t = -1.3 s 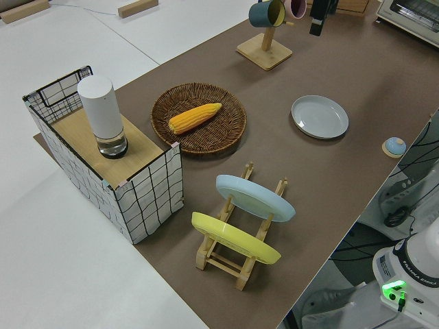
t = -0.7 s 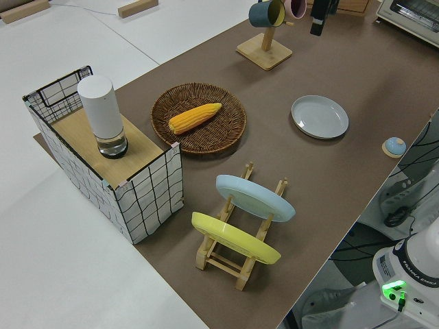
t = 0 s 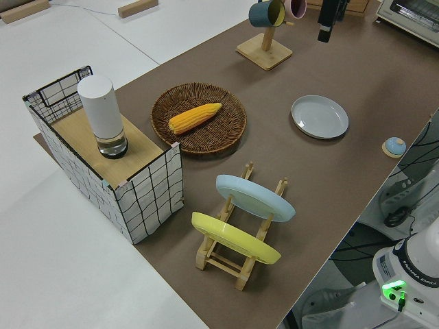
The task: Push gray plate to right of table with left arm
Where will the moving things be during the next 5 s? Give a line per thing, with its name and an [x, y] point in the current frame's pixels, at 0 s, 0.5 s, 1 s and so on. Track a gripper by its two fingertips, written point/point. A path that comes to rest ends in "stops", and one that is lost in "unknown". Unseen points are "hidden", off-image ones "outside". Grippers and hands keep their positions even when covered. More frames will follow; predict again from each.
gray plate: [320, 117] [320, 117] [320, 117] [320, 117] [320, 117] [320, 117] [321, 115] [326, 110] [342, 96] [356, 85] [364, 80]
black robot gripper: [322, 41]/[324, 39] [321, 69]/[323, 67] [320, 97]/[322, 95] [318, 123]/[320, 121] [309, 140]/[311, 138] [308, 142]/[310, 140] [312, 137]/[314, 135] [319, 131]/[321, 129] [338, 115]/[340, 113] [354, 103]/[356, 101] [364, 98]/[366, 96]

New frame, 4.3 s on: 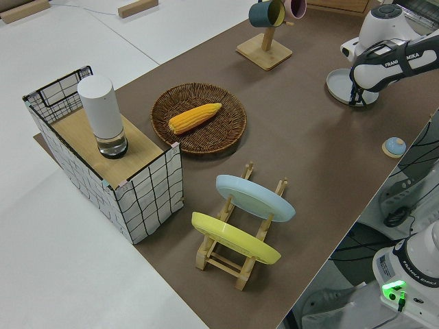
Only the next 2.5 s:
gray plate: [353, 87] [361, 82] [370, 76] stops
black robot gripper: [351, 105]/[353, 103] [361, 100]/[363, 98] [370, 95]/[372, 93] [343, 96]/[345, 94] [306, 86]/[308, 84] [304, 62]/[306, 60]

